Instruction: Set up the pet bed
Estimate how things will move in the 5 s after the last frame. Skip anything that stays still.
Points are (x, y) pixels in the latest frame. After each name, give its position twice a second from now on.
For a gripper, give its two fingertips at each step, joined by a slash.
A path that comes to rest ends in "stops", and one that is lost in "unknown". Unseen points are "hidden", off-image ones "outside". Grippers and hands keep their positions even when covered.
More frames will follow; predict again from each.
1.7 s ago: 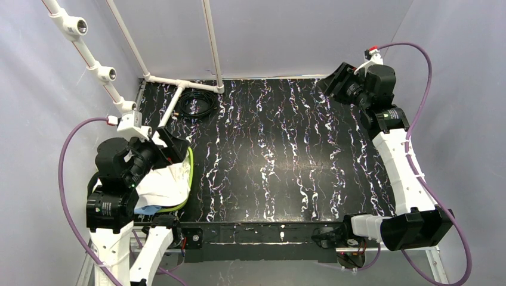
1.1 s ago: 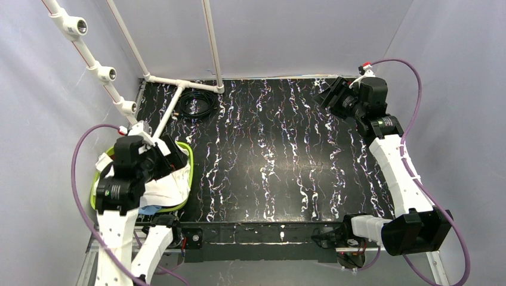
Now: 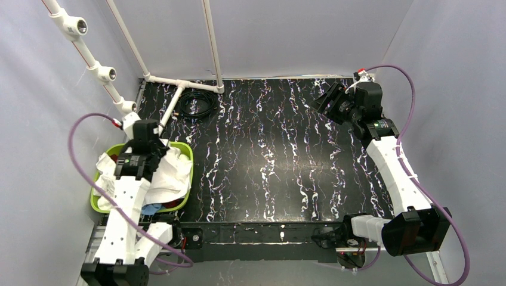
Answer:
white cloth: (147, 179) (158, 141) (182, 116) (234, 147) (236, 163) (236, 161) (246, 152) (259, 145) (259, 149) stops
robot's left gripper: (154, 149)/(155, 149) (122, 96)/(123, 96) (121, 8)/(123, 8) (224, 74)/(245, 74) (176, 132)/(202, 125) (147, 143)/(175, 132) (150, 141)/(178, 132) (167, 136)/(194, 130) (179, 147)/(205, 142) (172, 153)/(195, 143) (170, 153)/(192, 142)
robot's right gripper: (310, 103)/(322, 110) (307, 98)/(318, 104) (299, 82)/(313, 87) (298, 79)/(314, 82) (242, 147)/(258, 142) (214, 163)/(229, 157) (247, 127)/(247, 127) (311, 99)/(328, 103) (291, 110)/(310, 114) (228, 154)/(244, 147) (235, 159)/(242, 154)

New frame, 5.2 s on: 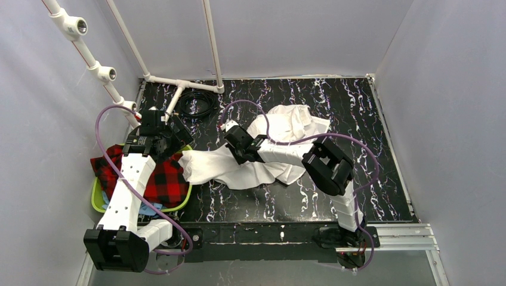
white cloth: (259, 149) (274, 133) (281, 134) (281, 134) (283, 131) (290, 123) (270, 104) (253, 133) (250, 138) stops
robot's left gripper: (168, 153)/(191, 142) (170, 153)/(192, 141) (184, 146)/(204, 135) (211, 137)/(225, 130) (221, 133)/(225, 131) (210, 112)/(211, 112) (166, 60)/(167, 60) (176, 79)/(177, 79) (185, 100)/(198, 94) (203, 128)/(220, 119) (213, 148)/(230, 137)
robot's right gripper: (240, 156)/(240, 156) (276, 109)/(276, 109) (285, 119)/(305, 120) (285, 126)/(296, 127) (288, 125)/(290, 126) (292, 107)/(292, 107) (285, 67)/(285, 67) (278, 106)/(296, 110) (273, 161)/(290, 158) (272, 159)/(272, 159) (291, 141)/(291, 141)

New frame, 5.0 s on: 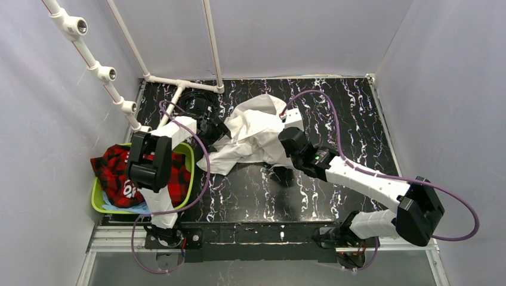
white cloth: (250, 137) (252, 131) (240, 106) (252, 121) (265, 136) (270, 143) (269, 142) (263, 139) (263, 139) (268, 141) (268, 141)
robot's left gripper: (215, 149)/(229, 140) (208, 124)/(209, 123) (186, 74)/(188, 74) (182, 66)/(193, 63) (199, 118)/(221, 111) (218, 163)/(239, 161) (229, 156)/(236, 154) (214, 122)/(215, 122) (211, 129)/(223, 125) (209, 152)/(223, 148) (214, 137)/(227, 135)
robot's right gripper: (292, 141)/(292, 141) (307, 126)/(307, 126) (315, 61)/(315, 61) (331, 64)/(331, 64) (346, 129)/(346, 129) (339, 128)/(339, 128) (338, 128)/(338, 128) (338, 127)/(338, 127) (342, 137)/(342, 137) stops

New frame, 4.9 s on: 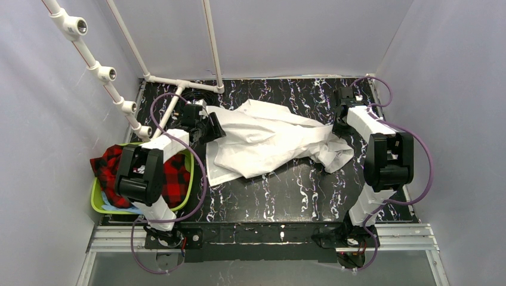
white cloth: (268, 141) (268, 141) (265, 141) (255, 137) (247, 135) (245, 135) (250, 116) (256, 117) (261, 141) (262, 149) (262, 149)
robot's left gripper: (214, 138)/(224, 135) (218, 142)/(233, 141) (223, 144)/(224, 144) (211, 123)/(212, 123) (202, 109)/(203, 109) (200, 110)/(201, 110) (187, 88)/(188, 87) (177, 76)/(178, 75) (199, 144)/(200, 144) (199, 136)/(200, 136) (198, 139)/(199, 139)
robot's right gripper: (342, 137)/(342, 137) (342, 137)/(342, 137) (341, 136)/(341, 136) (330, 123)/(343, 127) (317, 143)/(332, 151) (317, 141)/(322, 146) (332, 97)/(332, 97) (358, 90)/(358, 90) (323, 145)/(339, 154) (312, 147)/(323, 151) (309, 167)/(319, 172)

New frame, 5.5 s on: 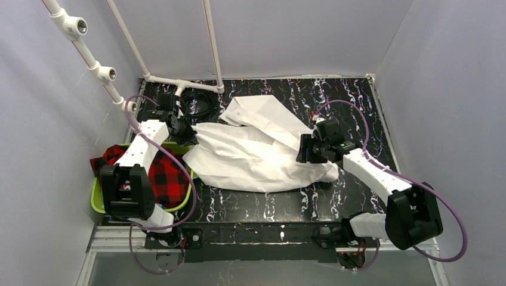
white cloth: (262, 149) (260, 148) (262, 123) (263, 103) (272, 128) (277, 145) (279, 151) (279, 150) (274, 123) (279, 68) (281, 98)
robot's left gripper: (195, 144)/(196, 143) (194, 142)/(195, 142) (184, 102)/(185, 102) (177, 96)/(178, 95) (202, 100)/(209, 96) (210, 114)/(224, 106) (219, 120)/(227, 116) (222, 124)/(224, 123) (215, 80)/(216, 79) (220, 30)/(220, 30) (233, 130)/(234, 130)
robot's right gripper: (298, 159)/(309, 159) (306, 146)/(306, 146) (326, 70)/(326, 70) (361, 35)/(361, 35) (348, 47)/(348, 47) (336, 98)/(336, 98) (333, 97)/(333, 97) (336, 97)/(336, 97) (346, 70)/(346, 70) (360, 1)/(360, 1) (360, 108)/(360, 108)

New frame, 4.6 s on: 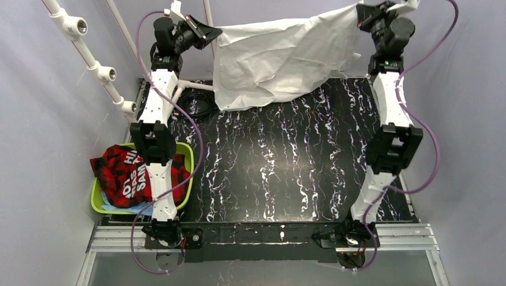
white cloth: (281, 58) (281, 107) (288, 136) (288, 137) (289, 137) (282, 143) (279, 148) (279, 148) (279, 148) (277, 142) (275, 134)
robot's left gripper: (221, 31)/(221, 31) (233, 135)/(234, 135) (208, 179)/(225, 176) (211, 144)/(232, 140) (217, 137)/(232, 133) (220, 140)/(221, 140) (203, 128)/(223, 123) (207, 129)/(224, 125) (215, 133)/(220, 131) (211, 118)/(212, 117) (195, 109)/(214, 103)
robot's right gripper: (360, 4)/(360, 4) (361, 112)/(361, 112) (368, 151)/(385, 167) (344, 126)/(362, 138) (330, 126)/(345, 133) (337, 143)/(337, 143) (327, 119)/(342, 127) (302, 102)/(317, 103) (312, 108)/(313, 107) (318, 96)/(318, 96) (318, 78)/(333, 80)

